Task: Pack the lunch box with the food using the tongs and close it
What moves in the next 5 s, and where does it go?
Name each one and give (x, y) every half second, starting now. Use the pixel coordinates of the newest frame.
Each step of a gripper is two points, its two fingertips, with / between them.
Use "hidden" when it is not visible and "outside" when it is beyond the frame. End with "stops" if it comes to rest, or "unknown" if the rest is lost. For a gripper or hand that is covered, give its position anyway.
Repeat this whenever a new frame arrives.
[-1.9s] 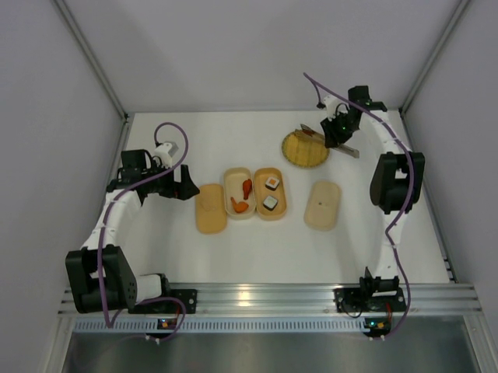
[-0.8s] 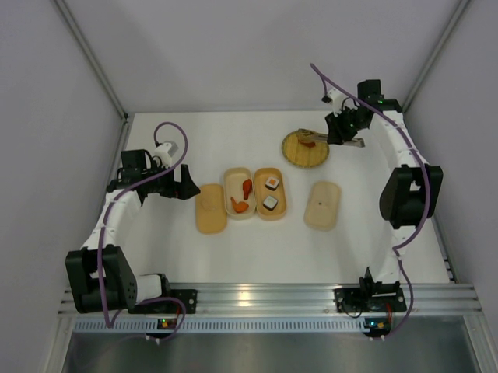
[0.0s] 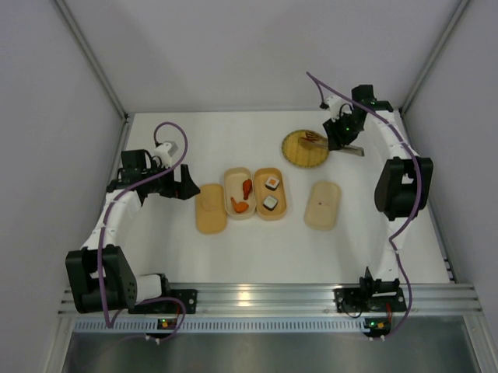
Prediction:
metal tongs: (331, 145) (332, 142) (333, 144) (333, 143) (333, 140) (309, 157) (281, 178) (268, 184) (263, 182) (305, 165) (376, 154)
brown fried food piece: (308, 139) (310, 136) (310, 138) (309, 137) (307, 135) (279, 154) (250, 178) (239, 185) (234, 196) stops
robot's right gripper: (330, 149)/(336, 144) (331, 147)/(338, 141) (333, 147)/(337, 143) (332, 148)/(336, 145) (332, 143)/(336, 140) (311, 158)/(315, 155) (281, 187)/(284, 184) (268, 186)/(271, 183) (262, 185)/(269, 179) (296, 154)/(302, 151) (377, 157)/(385, 157)

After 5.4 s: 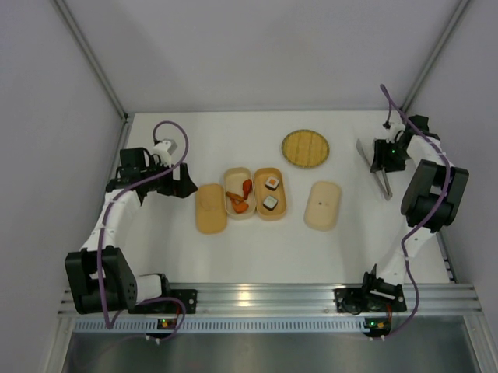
orange lunch box lid: (211, 208) (211, 208) (211, 208) (211, 208) (215, 210) (202, 183) (208, 170) (208, 185) (210, 131) (241, 143) (269, 171)
robot's left gripper: (176, 183)/(196, 188) (174, 191)/(194, 197) (182, 202)/(197, 201) (192, 205)/(201, 203) (202, 205)/(203, 204) (190, 178)/(190, 178) (191, 160)/(191, 160) (199, 185)/(199, 185) (190, 123)/(190, 123) (221, 135)/(222, 135) (249, 166)/(250, 166)
robot's right gripper: (372, 171)/(383, 171) (364, 173)/(386, 173) (366, 144)/(388, 143) (360, 146)/(380, 145) (357, 146)/(375, 146) (327, 153)/(341, 153) (292, 158)/(296, 166) (257, 180)/(257, 189) (284, 150)/(293, 148) (291, 149)/(307, 144) (312, 155)/(331, 154)

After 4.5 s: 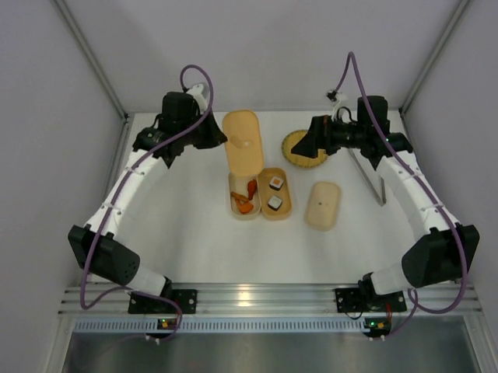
orange lunch box lid: (243, 144) (271, 172) (275, 188) stops
robot's left gripper: (225, 138)/(225, 138) (252, 167)/(252, 167) (260, 180)/(260, 180) (259, 184)/(259, 184) (260, 181)/(260, 181) (258, 182)/(259, 182) (260, 185)/(260, 185) (259, 185)/(261, 185) (253, 185)/(263, 181) (248, 170)/(264, 169) (260, 157)/(269, 178)
robot's right gripper: (292, 150)/(308, 145) (313, 156)/(331, 154) (313, 159)/(331, 158) (312, 158)/(330, 157) (311, 158)/(328, 158) (310, 156)/(326, 157) (309, 156)/(326, 158) (309, 156)/(325, 158) (308, 157)/(324, 159) (309, 157)/(325, 158) (331, 150)/(347, 154)

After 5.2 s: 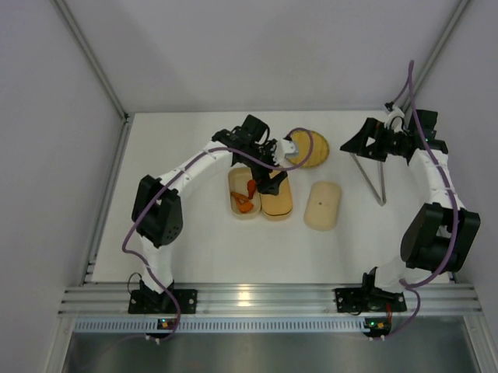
robot's left gripper: (271, 172)/(277, 193) (275, 178)/(280, 199) (274, 181)/(278, 203) (276, 183)/(279, 205) (275, 186)/(279, 207) (270, 146)/(279, 161) (265, 156)/(271, 161) (265, 154)/(269, 158) (269, 161)/(272, 165) (270, 165)/(271, 167) (271, 167)/(271, 167)
robot's right gripper: (341, 148)/(357, 153) (342, 148)/(356, 153) (342, 148)/(356, 153) (342, 148)/(356, 153) (342, 149)/(355, 154) (331, 152)/(345, 158) (324, 155)/(338, 160) stops

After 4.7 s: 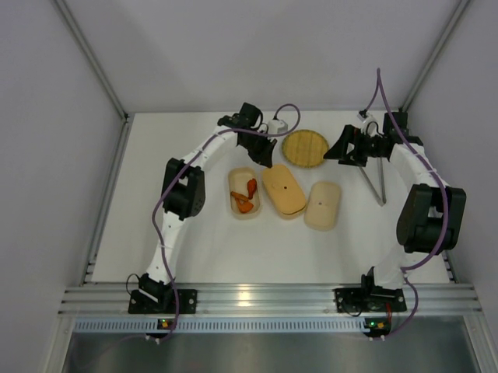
robot's left gripper: (271, 167)/(271, 167) (271, 167)/(271, 167) (272, 167)/(272, 167) (273, 168)/(273, 168) (272, 169)/(272, 169) (273, 169)/(273, 169) (274, 169)/(274, 169) (274, 169)/(274, 169) (273, 168)/(274, 169) (270, 166)/(275, 170) (267, 165)/(279, 176)
robot's right gripper: (324, 157)/(337, 162) (324, 157)/(337, 162) (323, 157)/(337, 162) (323, 157)/(337, 162) (323, 158)/(336, 162) (313, 174)/(319, 172) (293, 201)/(298, 196) (288, 198)/(292, 194) stops

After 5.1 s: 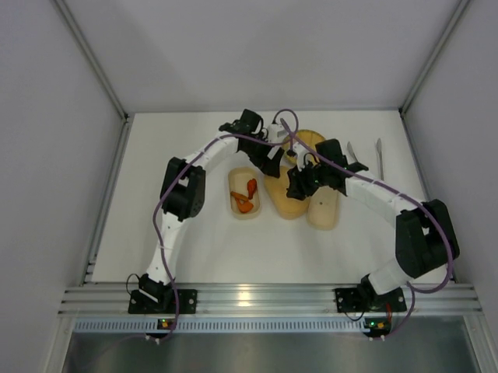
beige lunch box lid: (324, 205) (324, 205) (324, 205) (324, 205) (324, 205) (324, 205) (324, 205) (324, 205) (324, 205) (326, 199) (344, 173)
robot's left gripper: (267, 164)/(279, 176) (261, 134)/(275, 146) (266, 175)/(277, 192) (271, 178)/(282, 197) (272, 181)/(282, 199) (274, 178)/(285, 197) (273, 148)/(287, 169) (246, 151)/(263, 169) (237, 149)/(254, 165) (233, 152)/(250, 163) (219, 151)/(232, 156)
robot's right gripper: (288, 194)/(293, 188) (301, 182)/(308, 176) (302, 188)/(311, 185) (299, 192)/(308, 190) (297, 192)/(306, 190) (298, 189)/(308, 188) (336, 174)/(347, 175) (336, 203)/(343, 208) (332, 204)/(335, 209) (335, 204)/(335, 204) (358, 171)/(358, 171)

